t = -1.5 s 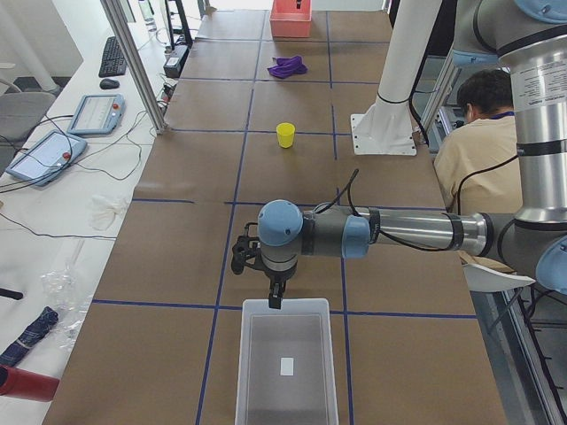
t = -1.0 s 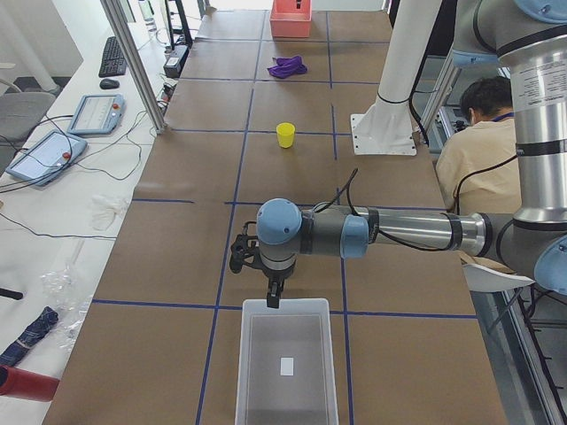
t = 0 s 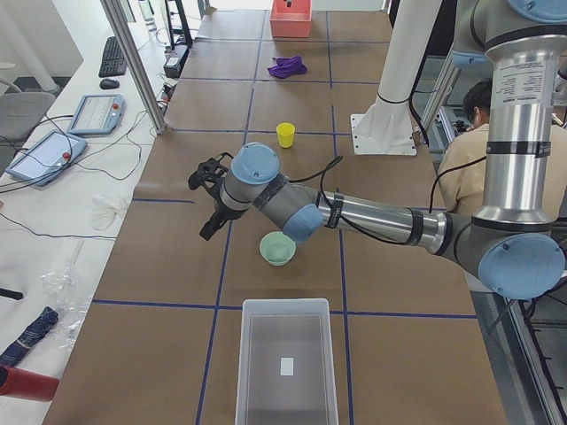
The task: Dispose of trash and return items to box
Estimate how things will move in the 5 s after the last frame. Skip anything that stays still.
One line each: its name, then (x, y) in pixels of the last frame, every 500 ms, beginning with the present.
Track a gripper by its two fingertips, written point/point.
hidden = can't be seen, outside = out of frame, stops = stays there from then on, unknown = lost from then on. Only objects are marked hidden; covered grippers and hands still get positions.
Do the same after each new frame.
yellow cup: (285, 135) (285, 135) (285, 135) (285, 135) (285, 135) (285, 134) (286, 132) (268, 126) (249, 133) (245, 176) (256, 240)
robot's left gripper: (208, 236)/(229, 213) (217, 187)/(231, 163) (238, 146)/(245, 124) (268, 135)/(265, 116) (283, 141)/(278, 129) (288, 143)/(285, 134) (290, 137)/(290, 136) (273, 123)/(273, 122) (248, 131)/(248, 130) (234, 180)/(234, 180) (238, 285)/(239, 284)
robot's right gripper: (289, 10)/(285, 4) (285, 9)/(281, 4) (284, 10)/(281, 4) (284, 10)/(281, 4) (284, 10)/(281, 5) (285, 10)/(281, 5) (285, 10)/(282, 5) (285, 10)/(282, 5) (284, 9)/(280, 4) (278, 6)/(273, 1) (277, 7)/(272, 1)

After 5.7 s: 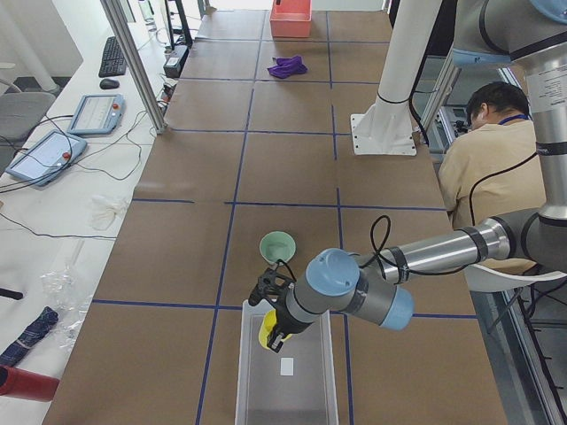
yellow cup: (273, 330) (286, 325) (298, 320) stops
purple cloth: (287, 66) (287, 66) (287, 66) (287, 66) (287, 66) (287, 66) (287, 66) (287, 66) (287, 66) (287, 65) (285, 49)
robot's left gripper: (271, 340)/(272, 339) (285, 331)/(286, 330) (292, 326)/(293, 325) (295, 322)/(296, 321) (287, 325)/(298, 313) (257, 306)/(274, 288) (231, 272)/(252, 251) (219, 256)/(241, 235) stops
robot's right gripper: (278, 7)/(273, 2) (278, 8)/(273, 2) (278, 10)/(273, 4) (278, 11)/(273, 5) (278, 11)/(273, 6) (279, 14)/(274, 9) (287, 32)/(283, 26) (299, 49)/(297, 42) (297, 62)/(296, 55) (296, 61)/(296, 60) (287, 43)/(287, 42)

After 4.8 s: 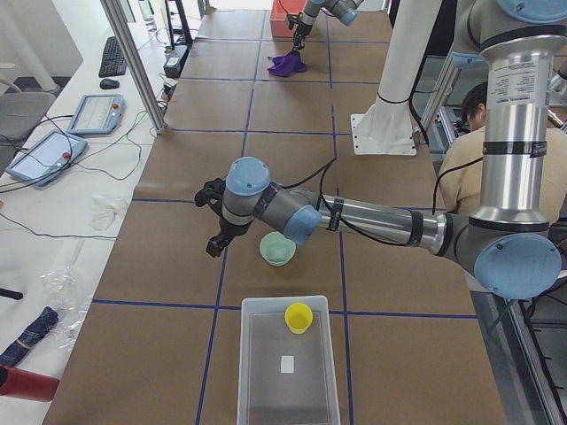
pale green bowl: (277, 248) (277, 248) (277, 248) (277, 248) (277, 248) (277, 248) (277, 248) (279, 246) (280, 245) (280, 255) (278, 291)
purple cloth: (287, 64) (283, 33) (284, 15) (291, 17) stops
robot's left gripper: (217, 253)/(239, 233) (213, 245)/(235, 224) (209, 231)/(229, 210) (210, 219)/(230, 199) (230, 231)/(243, 210) (255, 262)/(258, 245) (269, 272)/(272, 257) (276, 266)/(276, 265) (284, 250)/(284, 250) (271, 269)/(271, 268) (263, 326)/(263, 325)
robot's right gripper: (293, 56)/(293, 55) (283, 22)/(283, 22) outside outside (278, 7)/(277, 0) (276, 17)/(275, 11) stops

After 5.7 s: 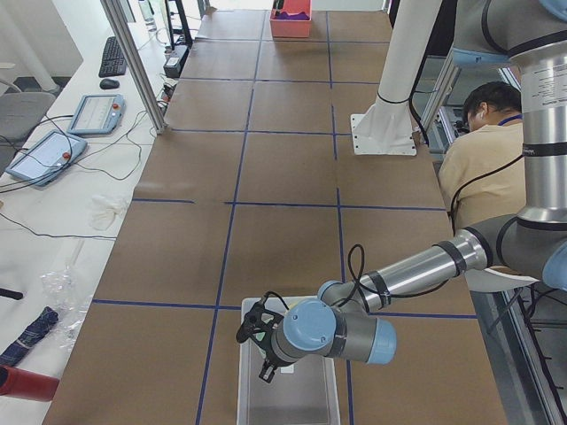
pale green bowl: (275, 342) (272, 356) (270, 370) (268, 380) stops
robot's left gripper: (268, 359)/(268, 358) (269, 370)/(270, 369) (254, 357)/(265, 339) (247, 305)/(261, 277) (271, 311)/(281, 281) (279, 312)/(287, 281) (278, 312)/(287, 281) (280, 318)/(288, 285) (281, 322)/(288, 288) stops
robot's right gripper: (277, 18)/(275, 12) (277, 18)/(275, 12) (277, 19)/(275, 12) (277, 19)/(275, 12) (281, 20)/(279, 13) (295, 19)/(293, 15) (296, 14)/(295, 10) (297, 13)/(296, 7) stops

